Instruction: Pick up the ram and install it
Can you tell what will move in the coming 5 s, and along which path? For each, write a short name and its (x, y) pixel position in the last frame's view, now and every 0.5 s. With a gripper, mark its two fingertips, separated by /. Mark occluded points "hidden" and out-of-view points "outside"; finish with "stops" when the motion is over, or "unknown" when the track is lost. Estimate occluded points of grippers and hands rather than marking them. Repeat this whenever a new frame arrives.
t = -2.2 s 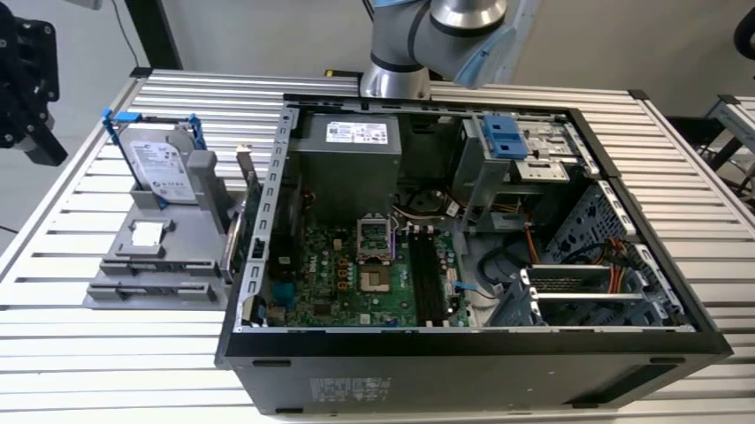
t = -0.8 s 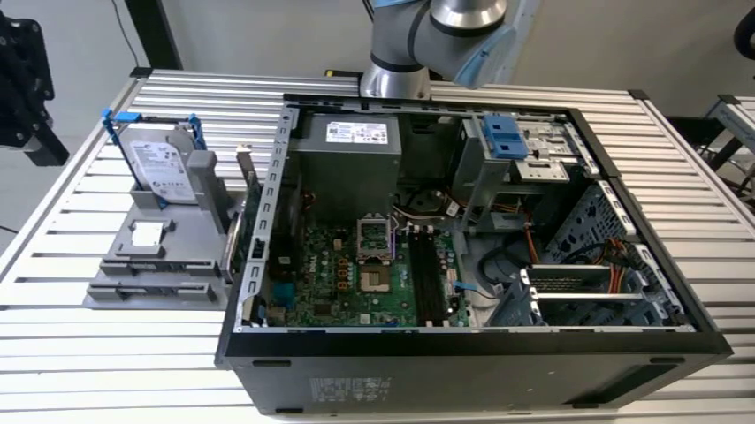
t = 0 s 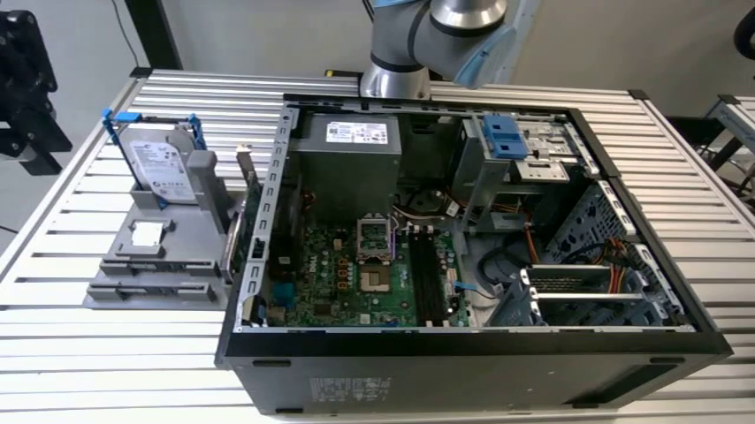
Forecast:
gripper: (62, 116)/(26, 190) (61, 116)/(27, 190) (61, 116)/(27, 190) (69, 120)/(28, 194) (74, 128)/(35, 202) (77, 132)/(38, 205) (81, 136)/(43, 210) (87, 144)/(51, 217) (92, 150)/(57, 223) (97, 156)/(62, 228) (100, 161)/(66, 233)

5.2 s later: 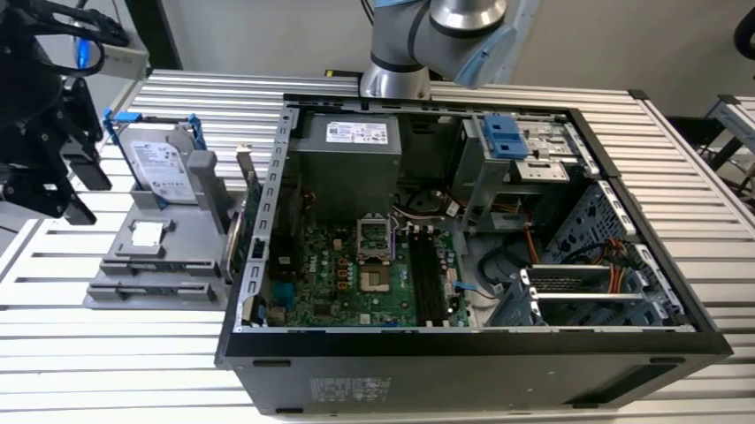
gripper: (102, 163)/(68, 235) (105, 168)/(72, 240) (108, 173)/(76, 244) (111, 178)/(80, 249) (114, 183)/(83, 253) (117, 187)/(87, 257) (120, 192)/(91, 261) (123, 197)/(95, 266) (126, 202)/(99, 271) (128, 205)/(101, 273) (130, 209)/(104, 277)

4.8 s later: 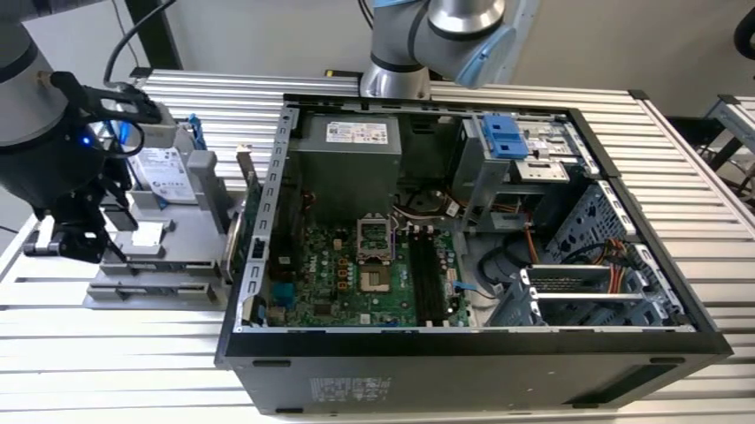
gripper: (129, 207)/(103, 275) (132, 211)/(106, 279) (135, 216)/(110, 283) (141, 226)/(118, 292) (145, 232)/(123, 298) (148, 237)/(126, 302) (150, 242)/(129, 306) (152, 247)/(132, 311) (153, 251)/(133, 316) stops

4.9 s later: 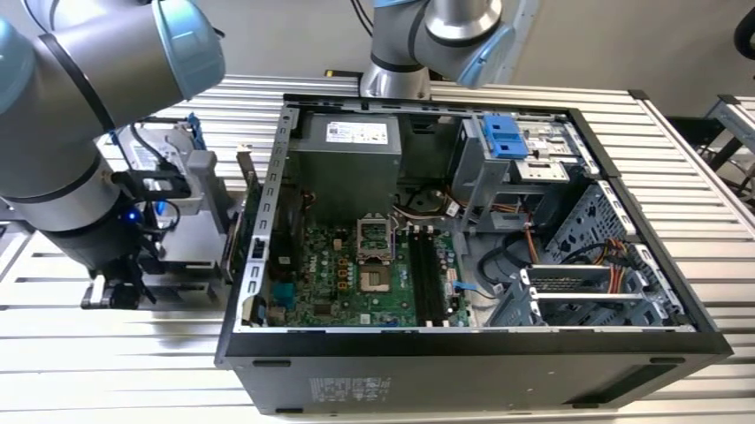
RAM stick: (151, 291) (151, 291) (151, 291) (151, 291) (151, 290) (151, 286) (151, 285) (151, 285) (149, 284) (144, 276) (138, 267)
gripper: (157, 255)/(137, 318) (158, 255)/(138, 318) (158, 255)/(138, 318) (153, 282)/(149, 296) (152, 290)/(152, 290) (152, 290)/(152, 290) (152, 290)/(152, 290) (152, 290)/(152, 290) (151, 288)/(151, 288) (144, 279)/(144, 279) (138, 270)/(138, 270)

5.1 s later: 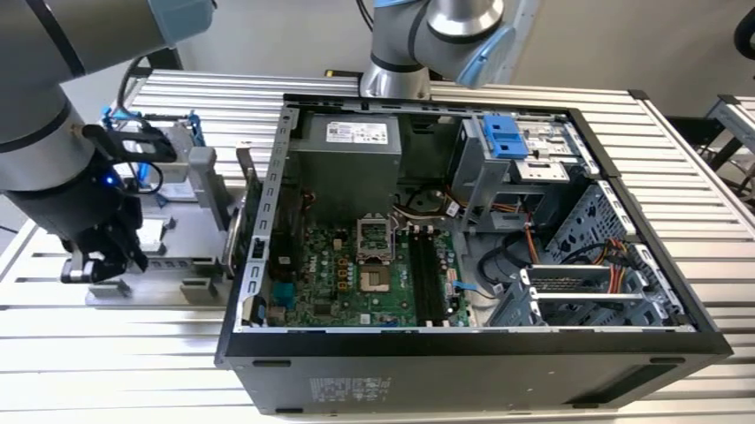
RAM stick: (137, 265) (129, 255) (119, 243) (110, 230) (102, 217) (92, 202) (80, 187) (80, 187) (77, 181) (65, 163) (60, 151)
gripper: (137, 269)/(137, 269) (131, 259)/(131, 259) (123, 248)/(123, 248) (114, 235)/(114, 235) (104, 222)/(104, 222) (94, 207)/(94, 207) (83, 191)/(83, 191) (83, 189)/(83, 189) (81, 186)/(81, 186) (69, 169)/(69, 169) (57, 152)/(57, 152)

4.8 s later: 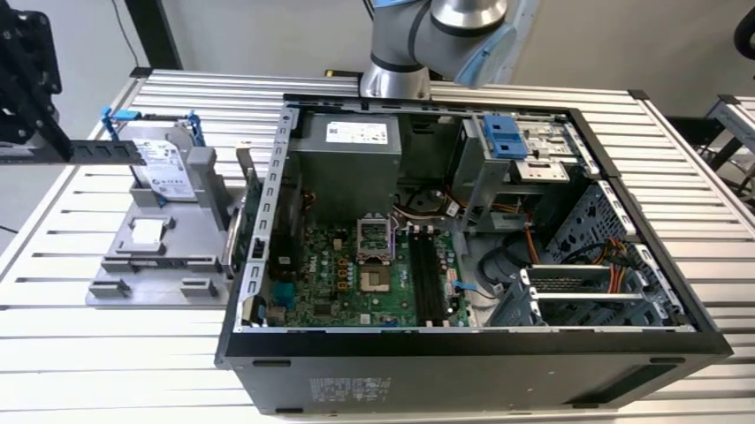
RAM stick: (58, 152) (63, 150) (75, 150) (93, 150) (111, 150) (130, 150) (145, 150) (153, 150) (153, 150) (156, 150) (164, 151)
gripper: (61, 158)/(61, 158) (58, 152)/(58, 152) (76, 152)/(76, 152) (96, 153)/(96, 153) (115, 153)/(115, 153) (135, 153)/(135, 153) (150, 154)/(150, 154) (160, 154)/(160, 154) (160, 154)/(160, 154) (161, 154)/(161, 154) (168, 154)/(168, 154)

